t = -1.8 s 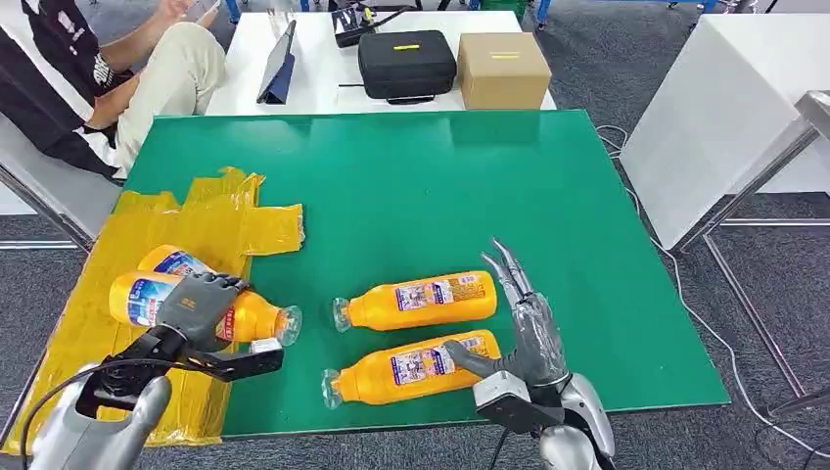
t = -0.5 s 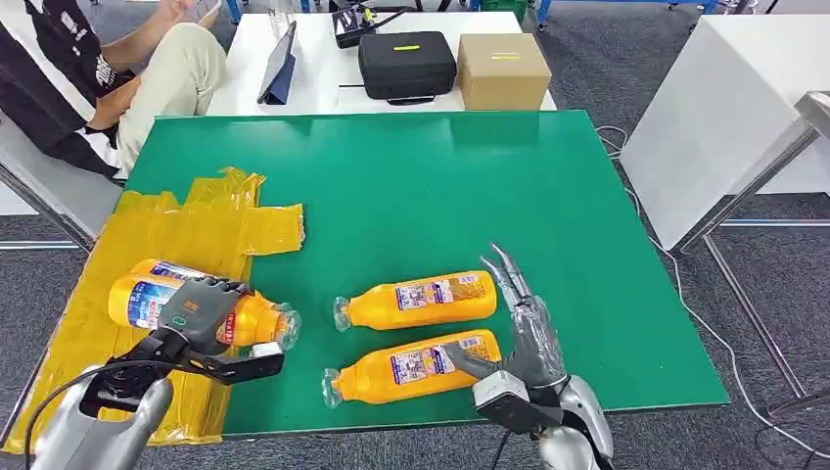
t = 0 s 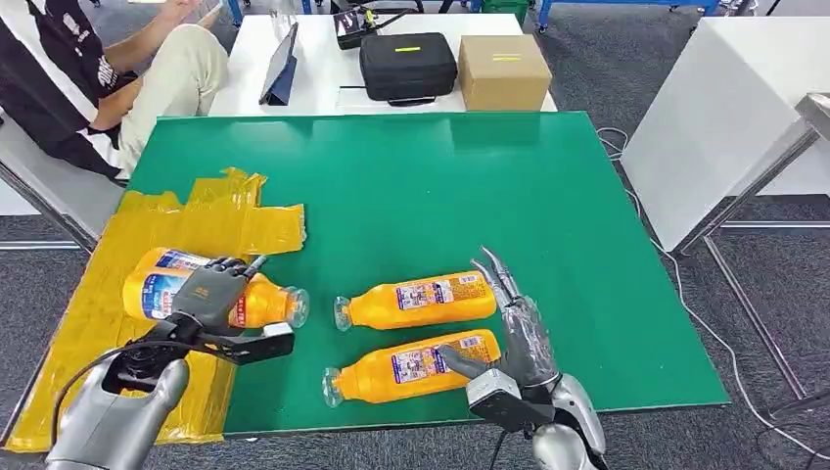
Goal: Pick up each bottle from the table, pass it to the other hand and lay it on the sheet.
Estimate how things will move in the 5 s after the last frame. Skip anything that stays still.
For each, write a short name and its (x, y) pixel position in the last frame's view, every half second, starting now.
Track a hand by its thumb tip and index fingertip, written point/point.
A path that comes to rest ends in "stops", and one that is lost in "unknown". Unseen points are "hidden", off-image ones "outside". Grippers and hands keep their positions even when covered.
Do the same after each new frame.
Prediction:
orange detergent bottle: (214, 300) (220, 295) (220, 292) (219, 288) (216, 277) (216, 268) (221, 264) (235, 249) (254, 215) (274, 177) (283, 150)
orange detergent bottle: (214, 280) (218, 275) (218, 274) (218, 273) (218, 272) (218, 271) (218, 272) (220, 274) (227, 259) (236, 241) (245, 219)
smartphone: (205, 12) (204, 12) (157, 45) (200, 87) (223, 103) stops
left robot hand: (241, 332)/(266, 257) (246, 326)/(271, 253) (246, 323)/(271, 252) (245, 320)/(270, 250) (244, 310)/(267, 243) (242, 301)/(265, 236) (236, 295)/(262, 229) (234, 281)/(262, 214) (240, 263)/(253, 186) (248, 245)/(243, 156) (258, 246)/(242, 150)
right robot hand: (441, 349)/(472, 261) (440, 348)/(472, 261) (437, 349)/(469, 261) (436, 351)/(469, 264) (437, 357)/(467, 269) (436, 362)/(464, 273) (436, 363)/(463, 276) (436, 364)/(463, 277) (438, 362)/(466, 275) (441, 361)/(470, 274) (442, 349)/(468, 265)
human hand on the left: (189, 3)/(201, 4) (185, 3)/(198, 4) (137, 43)/(171, 55) (172, 73)/(197, 95) (157, 91)/(176, 112) (104, 108)/(118, 122) (42, 129)/(24, 138) (31, 84)/(58, 105) (87, 125)/(122, 133) (157, 193)/(185, 180) (203, 221)/(231, 196)

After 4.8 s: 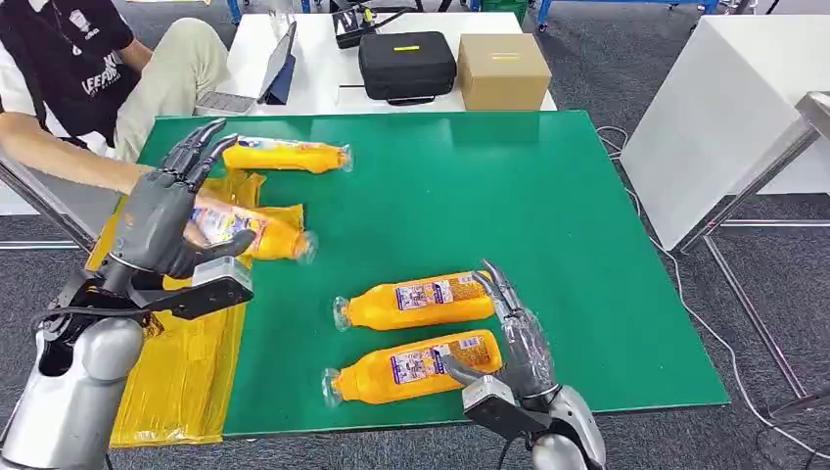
orange detergent bottle: (285, 154) (279, 144) (272, 133) (266, 122) (273, 129) (276, 109) (283, 88) (285, 83) (283, 85) (290, 85) (292, 85)
orange detergent bottle: (241, 230) (251, 203) (260, 176) (270, 149) (277, 155) (281, 127) (290, 112) (291, 116) (285, 119) (290, 126) (266, 119)
orange detergent bottle: (418, 301) (418, 301) (418, 301) (418, 301) (416, 303) (415, 305) (415, 304) (415, 301) (414, 293) (411, 280) (406, 261)
left robot hand: (253, 234)/(236, 138) (267, 265)/(251, 170) (281, 296)/(266, 202) (294, 327)/(281, 234) (290, 317)/(278, 230) (285, 311)/(272, 232) (285, 307)/(270, 233) (288, 303)/(273, 232) (289, 296)/(274, 228) (290, 283)/(274, 220) (289, 281)/(270, 222)
right robot hand: (442, 360)/(472, 273) (442, 334)/(461, 254) (441, 309)/(450, 236) (441, 283)/(438, 218) (421, 279)/(415, 222) (420, 287)/(410, 224) (427, 297)/(417, 232) (433, 301)/(427, 242) (434, 299)/(431, 246) (432, 296)/(432, 251) (434, 286)/(434, 241)
human hand on the left: (198, 234)/(223, 208) (210, 202)/(244, 178) (222, 171)/(265, 148) (233, 139)/(285, 118) (242, 149)/(286, 135) (255, 121)/(285, 129) (273, 97)/(292, 123) (277, 93)/(293, 123) (274, 98)/(286, 125) (283, 100)/(292, 130) (259, 109)/(274, 137)

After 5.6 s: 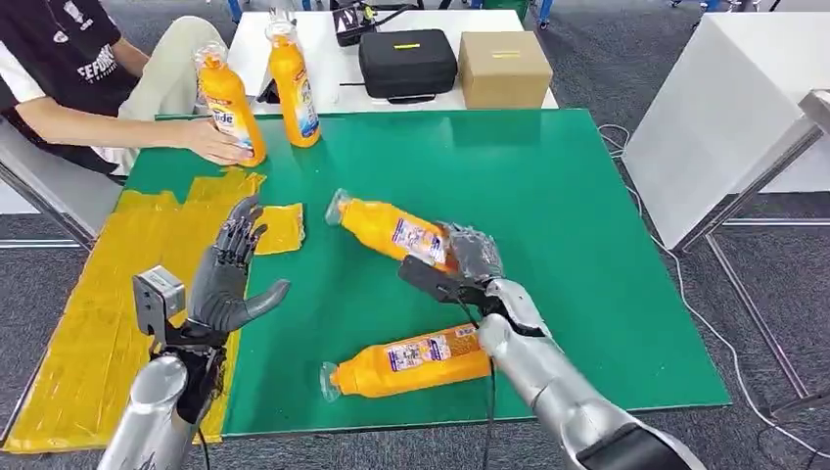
orange detergent bottle: (401, 235) (447, 198) (444, 187) (357, 239) (342, 250) (346, 240) (372, 209) (362, 208) (355, 219) (294, 284) (294, 279)
left robot hand: (287, 283)/(265, 227) (287, 290)/(265, 234) (296, 290)/(277, 228) (303, 265)/(289, 185) (305, 251)/(293, 170) (317, 258)/(305, 187) (329, 272)/(322, 210) (341, 308)/(328, 231) (349, 335)/(332, 247) (328, 316)/(315, 229) (331, 305)/(319, 223)
right robot hand: (437, 271)/(438, 225) (450, 252)/(476, 208) (433, 251)/(472, 204) (365, 304)/(389, 241) (350, 314)/(374, 249) (352, 304)/(379, 242) (375, 274)/(408, 215) (364, 272)/(400, 214) (348, 279)/(389, 225) (318, 334)/(329, 267) (311, 339)/(328, 270)
human hand on the left: (219, 123)/(246, 145) (212, 89)/(230, 105) (202, 78)/(216, 89) (200, 82)/(216, 92) stops

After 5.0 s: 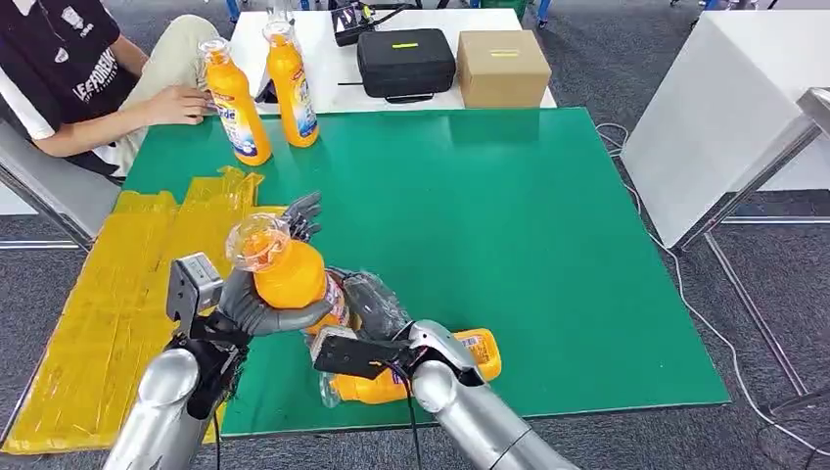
orange detergent bottle: (294, 279) (298, 278) (298, 277) (236, 260) (187, 245) (185, 257) (192, 284) (207, 295) (229, 296) stops
left robot hand: (331, 305)/(319, 223) (334, 304)/(326, 240) (333, 300)/(326, 246) (277, 276)/(250, 226) (213, 269)/(189, 212) (202, 285)/(199, 226) (215, 304)/(227, 252) (233, 314)/(254, 261) (255, 317)/(280, 258) stops
right robot hand: (311, 339)/(328, 270) (314, 340)/(331, 268) (318, 349)/(326, 260) (319, 346)/(321, 247) (349, 333)/(359, 238) (376, 340)/(388, 249) (390, 359)/(397, 271) (396, 368)/(400, 281) stops

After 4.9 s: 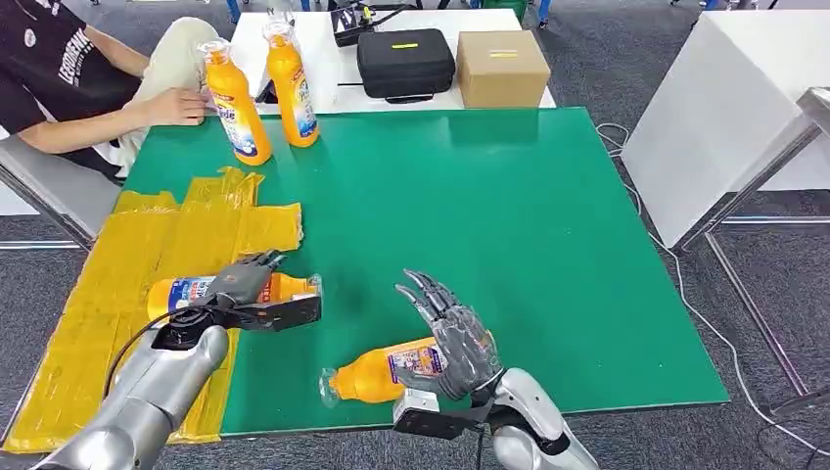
orange detergent bottle: (233, 296) (236, 295) (238, 294) (225, 272) (210, 246) (137, 143) (168, 100) (179, 97) stops
orange detergent bottle: (414, 369) (414, 369) (410, 368) (410, 367) (410, 367) (409, 366) (401, 352) (401, 348) (401, 337) (399, 330) (388, 290)
left robot hand: (258, 317)/(283, 256) (267, 283)/(275, 214) (285, 264)/(304, 191) (299, 260)/(309, 192) (311, 257)/(310, 197) (318, 258)/(316, 201) (316, 253)/(315, 192) (309, 258)/(310, 192) (308, 270)/(309, 204) (299, 273)/(302, 208) (273, 274)/(285, 214)
right robot hand: (393, 373)/(396, 286) (405, 376)/(408, 291) (426, 381)/(421, 302) (432, 386)/(419, 307) (434, 391)/(416, 311) (436, 391)/(418, 312) (431, 380)/(417, 306) (429, 375)/(414, 304) (428, 366)/(414, 307) (429, 361)/(416, 300) (429, 336)/(418, 270)
human hand on the left: (195, 90)/(210, 99) (178, 87)/(193, 98) (175, 194)/(163, 220) (170, 208)/(153, 239) (164, 204)/(146, 240) (112, 118)/(137, 159) (162, 120)/(186, 140) (173, 119)/(195, 138) (157, 36)/(175, 44) (191, 13)/(213, 22) (195, 9)/(218, 21)

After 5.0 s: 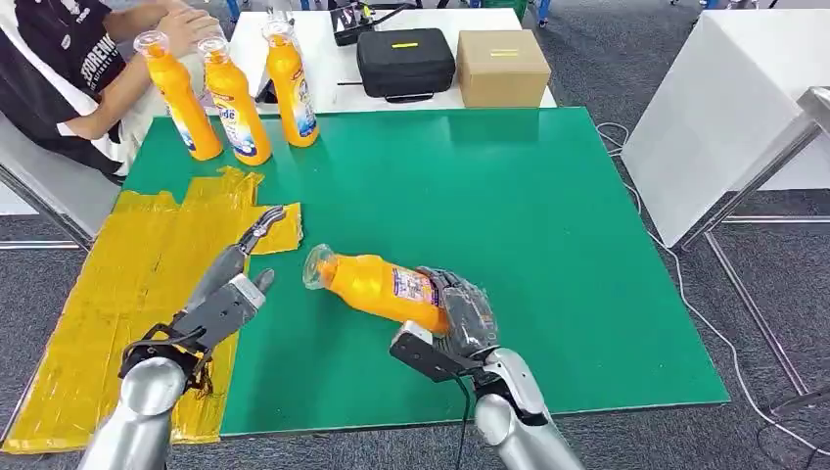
orange detergent bottle: (388, 291) (387, 281) (387, 272) (386, 274) (383, 278) (362, 280) (341, 282) (329, 284) (324, 283) (323, 282) (220, 278)
left robot hand: (271, 273)/(284, 213) (301, 296)/(296, 231) (331, 319)/(309, 248) (360, 343)/(331, 267) (378, 356)/(344, 279) (370, 350)/(339, 269) (358, 334)/(344, 245) (359, 318)/(348, 244) (360, 308)/(347, 249) (359, 305)/(345, 249) (255, 291)/(240, 243)
right robot hand: (429, 336)/(418, 270) (421, 329)/(418, 264) (413, 321)/(418, 257) (402, 320)/(412, 257) (392, 321)/(405, 257) (373, 324)/(383, 254) (354, 326)/(362, 255) (342, 326)/(353, 256) (338, 325)/(347, 254) (337, 325)/(338, 247) (372, 335)/(394, 252)
human hand on the left: (195, 9)/(218, 21) (196, 11)/(219, 21) (198, 13)/(220, 22) (197, 9)/(218, 18) (195, 4)/(216, 13) (196, 7)/(217, 16) (197, 4)/(218, 15) (194, 4)/(216, 15) (186, 11)/(205, 20) (172, 31)/(195, 45) outside

